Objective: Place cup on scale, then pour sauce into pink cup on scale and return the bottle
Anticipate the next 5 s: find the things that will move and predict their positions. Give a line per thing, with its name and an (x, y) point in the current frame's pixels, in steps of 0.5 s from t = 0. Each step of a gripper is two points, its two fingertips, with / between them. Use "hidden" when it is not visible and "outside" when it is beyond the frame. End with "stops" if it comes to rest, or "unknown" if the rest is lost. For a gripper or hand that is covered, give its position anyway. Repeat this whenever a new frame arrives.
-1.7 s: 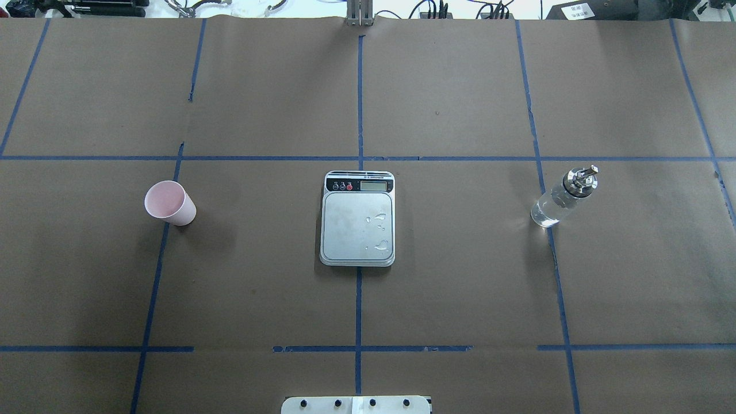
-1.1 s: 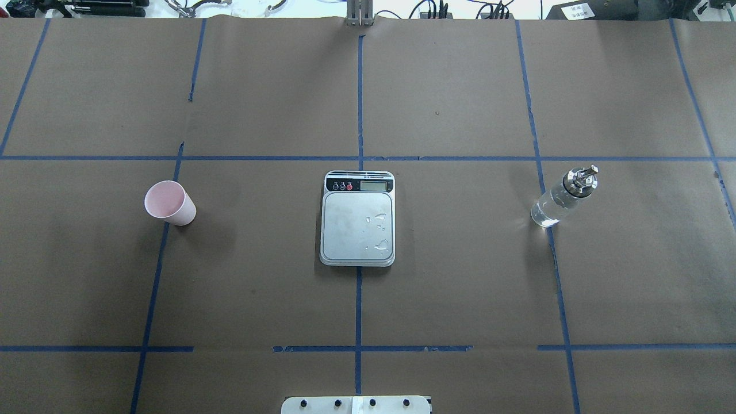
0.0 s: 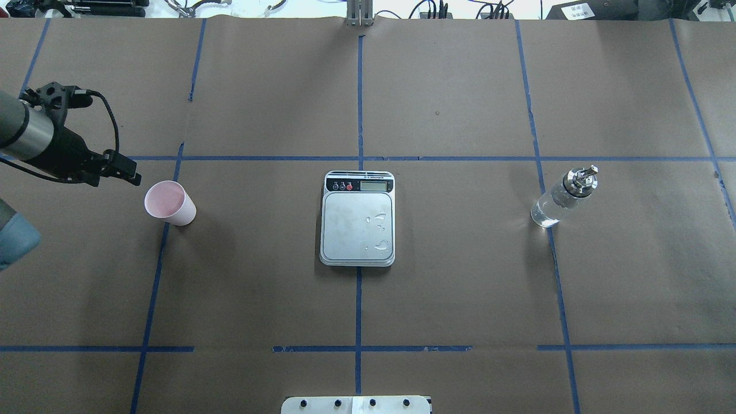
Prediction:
pink cup: (170, 204) (170, 204) (175, 203) (195, 193) (282, 172) (321, 194) (353, 211) stops
robot's left gripper: (102, 185)/(141, 184) (133, 207)/(170, 207) (146, 214)/(171, 214) (183, 198)/(185, 198) (268, 178)/(270, 178) (316, 204)/(318, 204) (335, 219)/(337, 218) (337, 218)/(339, 218) (334, 219)/(344, 217) (330, 209)/(350, 205) (269, 173)/(301, 167)
robot's right gripper: outside outside outside outside (735, 128)/outside (734, 127)/outside (734, 127)/outside (734, 128)/outside (734, 128)/outside (729, 124)/outside (677, 123)/(712, 124)

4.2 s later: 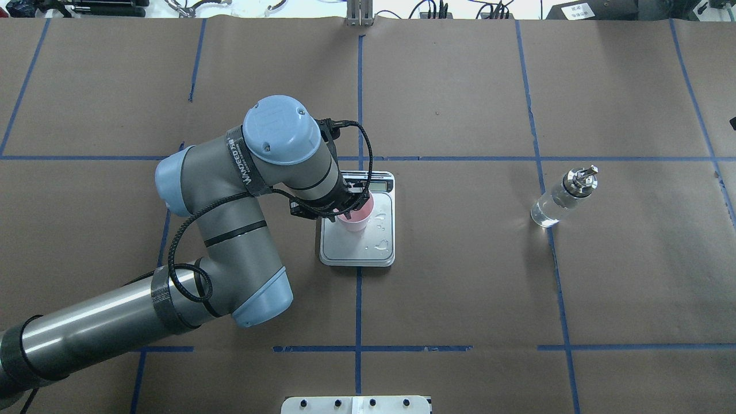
robot's left gripper: (334, 219)/(347, 216) (316, 198)/(346, 192) (250, 160)/(283, 155) (236, 149)/(269, 143) (232, 143)/(265, 137) (212, 135)/(245, 128) stops
robot's right gripper: (734, 128)/outside (720, 121)/outside (666, 131)/(699, 132) (629, 184)/(662, 182) (597, 223)/(632, 217) (560, 232)/(600, 226) (544, 225)/(585, 222) (538, 206)/(577, 205) (541, 205)/(582, 204) (538, 205)/(581, 205) (532, 199)/(575, 198)

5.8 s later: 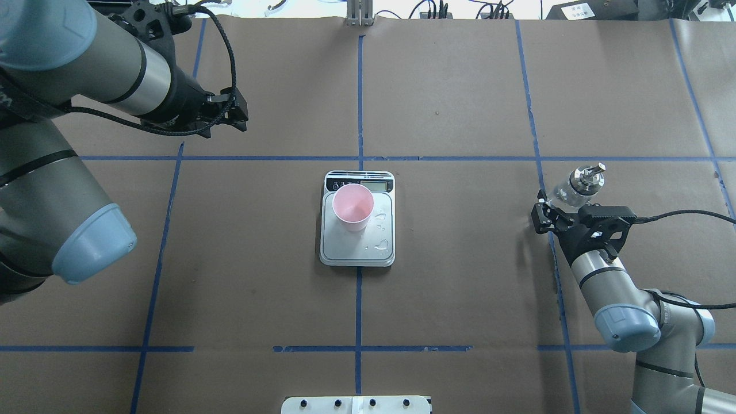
clear glass bottle with metal spout: (570, 194) (568, 188) (542, 180) (495, 170) (481, 170) (469, 171) (457, 171) (446, 177) (438, 179) stops
robot's right gripper: (541, 193)/(573, 193) (537, 185)/(567, 185) (517, 178)/(549, 173) (475, 170)/(508, 163) (462, 172)/(491, 160) (465, 164)/(489, 147) (469, 169)/(485, 149) (458, 176)/(471, 155) (454, 176)/(464, 155) (452, 175)/(460, 153) (455, 173)/(460, 150)

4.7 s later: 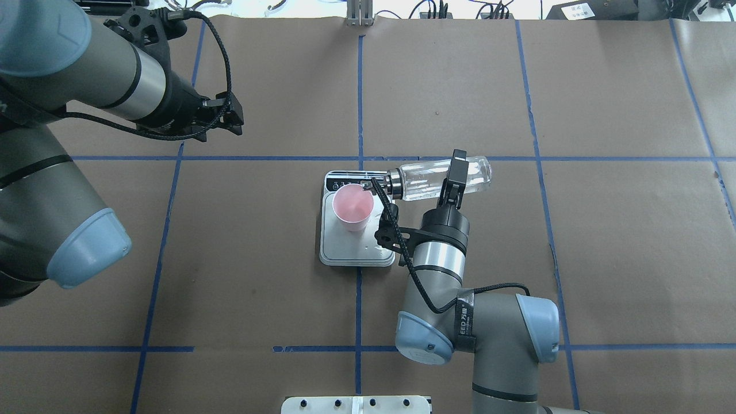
clear glass bottle with metal spout: (436, 178) (437, 176) (438, 174) (438, 172) (439, 168) (439, 166) (440, 164) (442, 161) (444, 160) (442, 165) (454, 169)
robot's right gripper: (453, 175)/(460, 152) (456, 171)/(460, 148) (458, 168)/(460, 145) (461, 166)/(458, 142) (462, 160)/(456, 136) (463, 159)/(456, 134) (463, 156)/(457, 132) (463, 152)/(459, 127) (462, 157)/(468, 132) (459, 165)/(475, 143) (454, 176)/(478, 158)

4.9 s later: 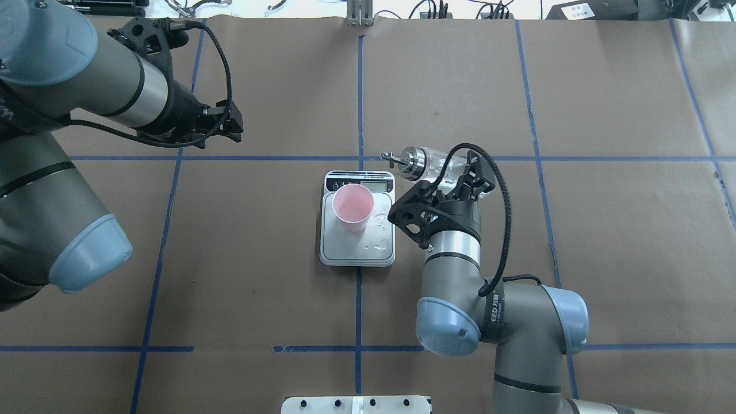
clear glass bottle with metal spout: (442, 169) (484, 169) (527, 169) (546, 180) (553, 185) (557, 188) (558, 189) (558, 189) (558, 189) stops
robot's right gripper: (450, 174)/(473, 154) (473, 177)/(502, 163) (512, 176)/(546, 171) (520, 182)/(551, 183) (527, 185)/(557, 186) (531, 185)/(561, 187) (532, 186)/(562, 188) (532, 187)/(562, 188) (533, 187)/(563, 188) (533, 189)/(562, 191) (531, 194)/(572, 197)

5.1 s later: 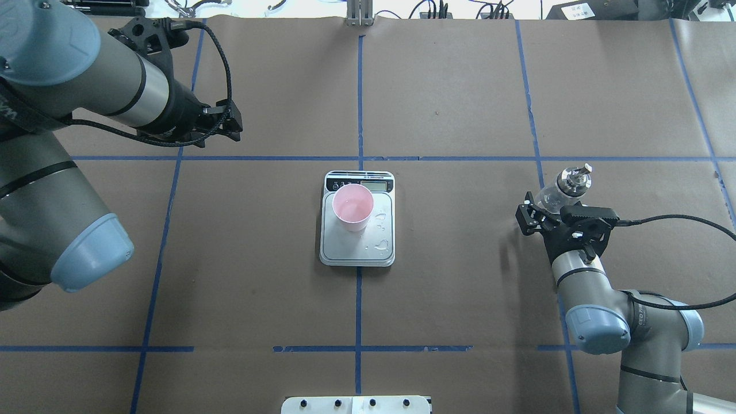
robot's left gripper: (205, 143)/(237, 137) (204, 142)/(237, 136) (203, 142)/(237, 135) (198, 141)/(232, 137) (156, 111)/(190, 115) (91, 66)/(125, 76) (30, 47)/(60, 57) outside outside outside outside
robot's right gripper: (529, 194)/(572, 198) (530, 209)/(573, 210) (545, 230)/(588, 230) (586, 248)/(629, 245) (646, 225)/(690, 218) (709, 175)/outside (735, 120)/outside outside outside outside outside

